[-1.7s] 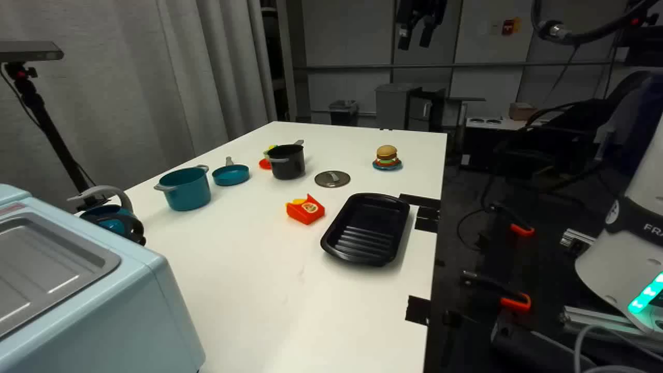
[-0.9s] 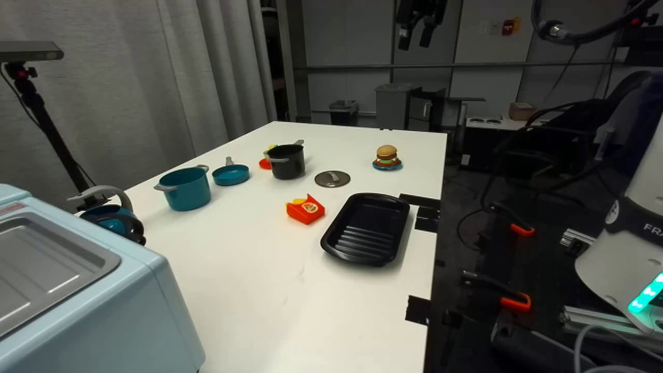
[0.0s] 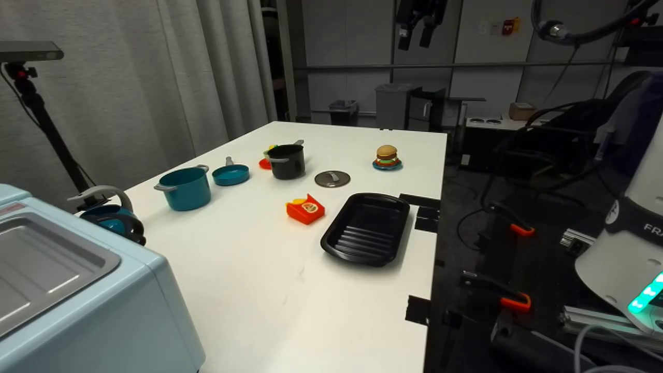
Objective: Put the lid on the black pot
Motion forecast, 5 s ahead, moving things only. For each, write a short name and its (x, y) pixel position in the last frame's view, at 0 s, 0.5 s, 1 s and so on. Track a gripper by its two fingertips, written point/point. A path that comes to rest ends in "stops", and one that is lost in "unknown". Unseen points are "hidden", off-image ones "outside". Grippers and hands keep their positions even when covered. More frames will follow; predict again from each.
gripper: (423, 46)/(404, 49) (416, 53)/(397, 57) (392, 72)/(372, 79) (369, 91)/(347, 98) (357, 116)/(336, 124) (358, 134)/(338, 143) (355, 146)/(336, 156) (355, 147)/(336, 157) (353, 151)/(332, 161) (347, 166)/(325, 175) (338, 163)/(316, 172)

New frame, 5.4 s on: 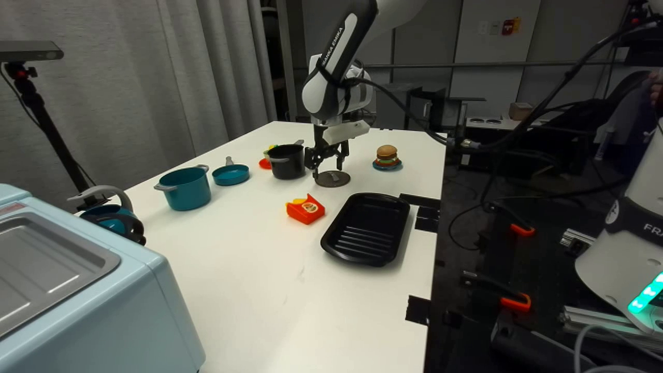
glass pot lid with grey handle: (333, 179) (330, 178) (327, 178) (328, 174) (315, 155) (303, 147) (298, 147) (292, 147) (283, 142) stops
gripper: (339, 169)/(317, 177) (333, 173)/(321, 177) (329, 173)/(325, 175) (329, 169)/(324, 170) (315, 151)/(311, 152) (305, 141)/(301, 142) (301, 142)/(297, 143) (296, 142)/(291, 143) (285, 137)/(280, 137) stops

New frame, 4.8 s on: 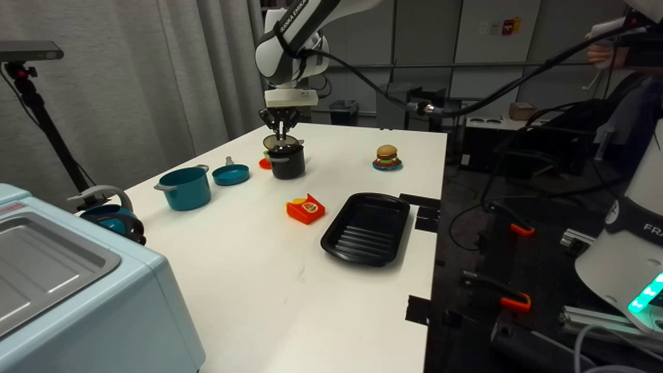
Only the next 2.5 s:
gripper: (284, 138)/(279, 138) (289, 136)/(274, 138) (295, 133)/(269, 136) stops

